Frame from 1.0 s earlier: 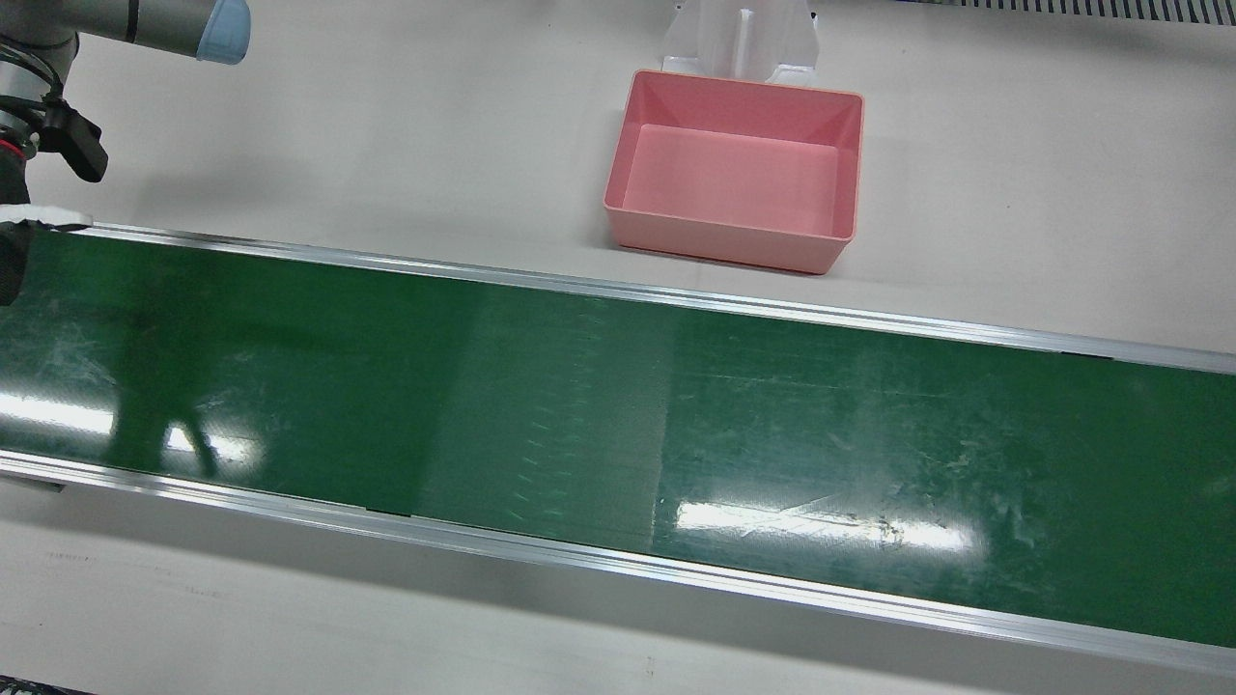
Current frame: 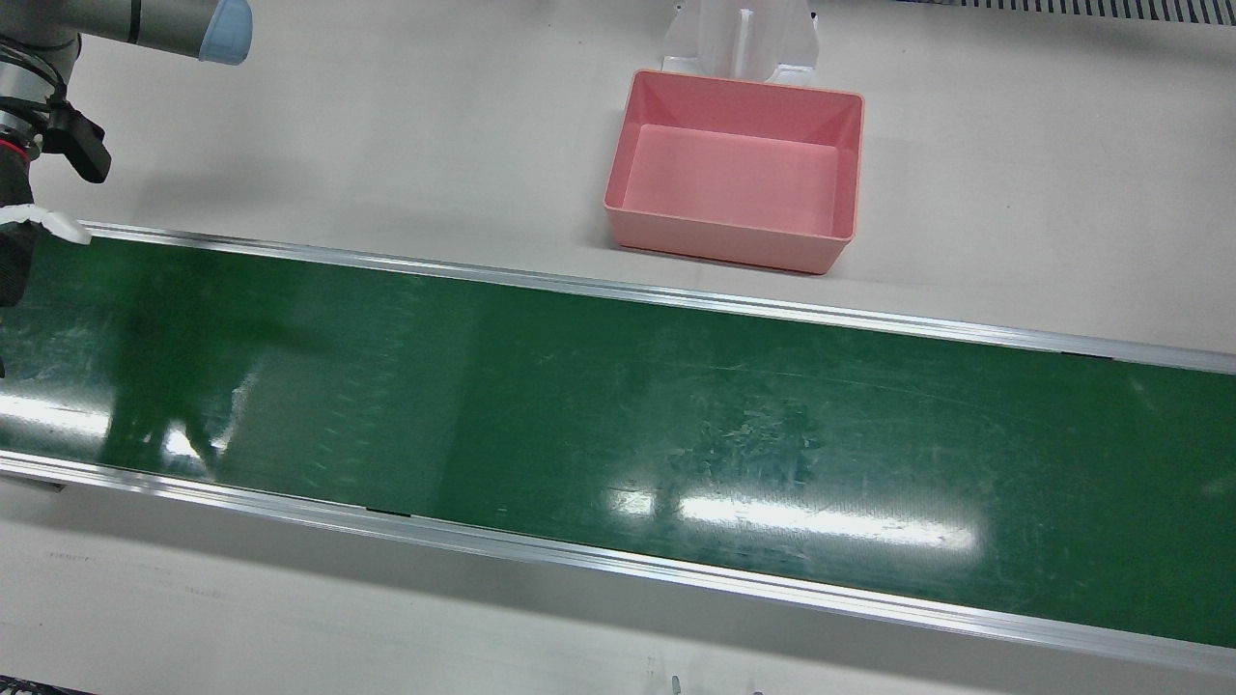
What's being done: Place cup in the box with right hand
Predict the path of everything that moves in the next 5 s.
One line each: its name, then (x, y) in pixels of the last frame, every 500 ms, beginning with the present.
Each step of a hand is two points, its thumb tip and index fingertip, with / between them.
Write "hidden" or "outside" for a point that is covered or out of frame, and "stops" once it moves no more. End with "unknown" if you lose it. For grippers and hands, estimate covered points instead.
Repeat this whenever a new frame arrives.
blue plastic cup: hidden hidden (1179, 489) (1046, 470) (913, 450) (779, 430) (647, 411) (531, 396) (414, 381) (313, 364) (219, 346)
five-fingered robot hand: (89, 239)/(0, 371) (101, 236)/(7, 376) (112, 234)/(14, 381) (122, 234)/(21, 387) (133, 238)/(33, 396) (149, 251)/(55, 406) (164, 264)/(76, 415) (174, 273)/(93, 416) (185, 281)/(109, 417) (193, 289)/(132, 411) (200, 296)/(157, 403)

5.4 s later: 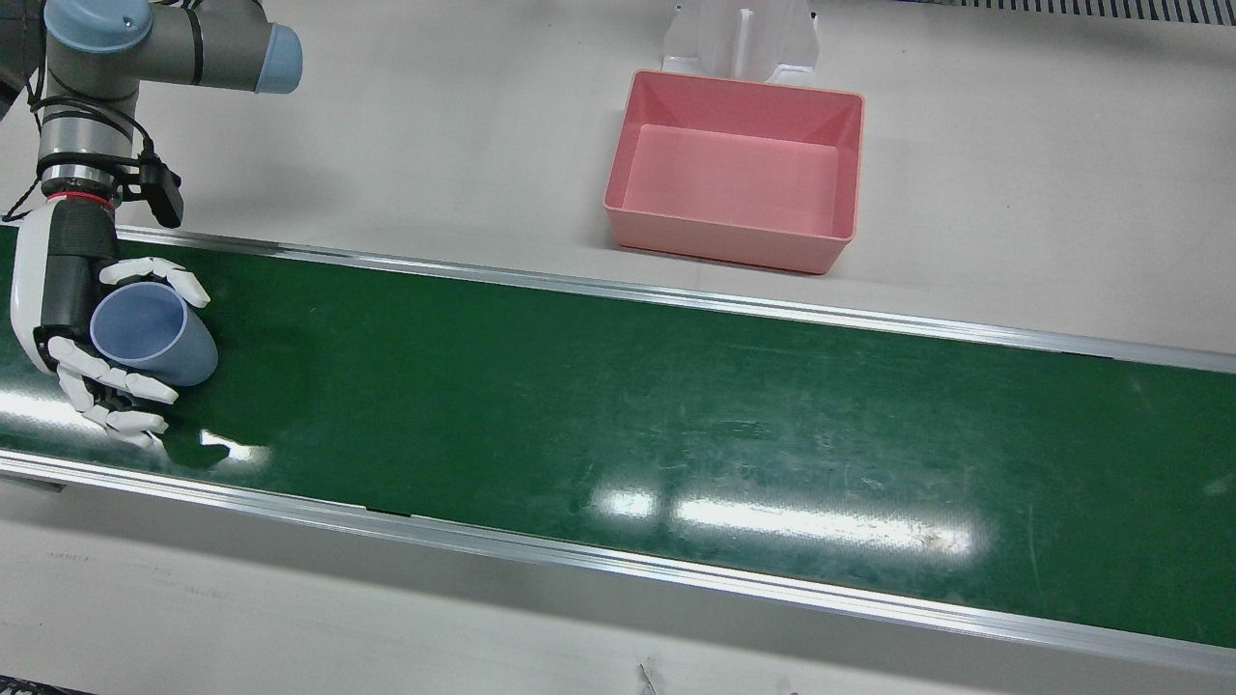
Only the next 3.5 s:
blue plastic cup: (153, 334) (102, 249) (170, 154) (521, 35) (679, 133) (700, 171) (685, 164) (674, 158)
five-fingered robot hand: (205, 301)/(174, 398) (174, 215)/(139, 310) (249, 123)/(224, 205) (577, 17)/(595, 55) (699, 0)/(744, 26) (711, 0)/(761, 10) (439, 94)/(420, 170) (266, 154)/(203, 274)

